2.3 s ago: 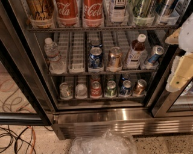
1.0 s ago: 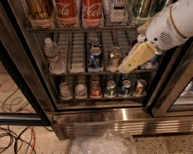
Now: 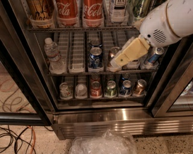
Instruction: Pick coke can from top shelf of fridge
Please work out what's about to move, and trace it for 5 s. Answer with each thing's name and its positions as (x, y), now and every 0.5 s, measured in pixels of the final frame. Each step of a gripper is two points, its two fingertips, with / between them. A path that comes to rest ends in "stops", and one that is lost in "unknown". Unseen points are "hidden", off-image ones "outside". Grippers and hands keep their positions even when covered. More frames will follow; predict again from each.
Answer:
robot gripper: (112, 64)/(133, 25) (86, 65)/(120, 26) (56, 61)/(98, 22) (56, 61)/(98, 21) (56, 61)/(99, 21) (62, 45)/(109, 10) (60, 30)/(110, 0) (62, 28)/(116, 0) (65, 26)/(123, 0) (67, 23)/(129, 0) (68, 22)/(132, 0)

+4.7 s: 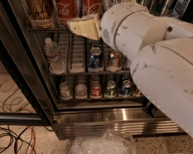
robot gripper: (68, 23)/(131, 0) (64, 22)/(127, 0) (50, 23)/(112, 0) (51, 23)/(114, 1) (50, 20)/(113, 2) (37, 15)/(96, 0) (32, 13)/(91, 0) (35, 14)/(96, 0) (43, 14)/(103, 1) (49, 13)/(106, 1) (58, 11)/(106, 1)

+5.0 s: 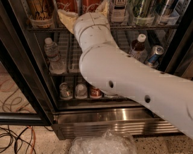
red Coca-Cola can: (93, 11) (93, 11) (93, 11) (93, 11) (93, 11) (92, 10) (91, 10) (91, 9) (90, 9) stops
robot gripper: (58, 11)/(106, 1) (63, 9)/(104, 0) (65, 9)/(103, 1) (68, 10)/(102, 2) (72, 9)/(102, 2) (73, 5)/(101, 1) (74, 0)/(100, 0) (75, 0)/(100, 0) (77, 0)/(99, 0) stops

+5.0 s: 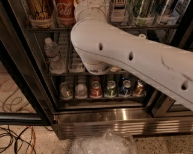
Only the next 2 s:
red Coca-Cola can: (90, 7) hidden hidden hidden (82, 30)
robot gripper: (78, 0)/(98, 0) outside outside outside (70, 23)/(90, 16)

